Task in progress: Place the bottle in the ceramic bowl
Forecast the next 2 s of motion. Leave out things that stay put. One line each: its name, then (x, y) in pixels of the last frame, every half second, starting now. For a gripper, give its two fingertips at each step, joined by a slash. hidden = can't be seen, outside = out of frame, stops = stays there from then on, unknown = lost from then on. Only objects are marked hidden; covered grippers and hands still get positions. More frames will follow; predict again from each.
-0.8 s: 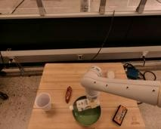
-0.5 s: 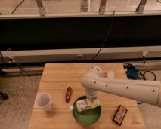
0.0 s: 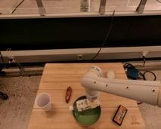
small plastic bottle with white label: (86, 104) (86, 104) (86, 104) (87, 105) (86, 110)
robot's right gripper: (91, 103)/(90, 100) (91, 104)/(89, 99) (92, 106)/(89, 98) (94, 110)/(87, 93) (95, 109)/(88, 93)

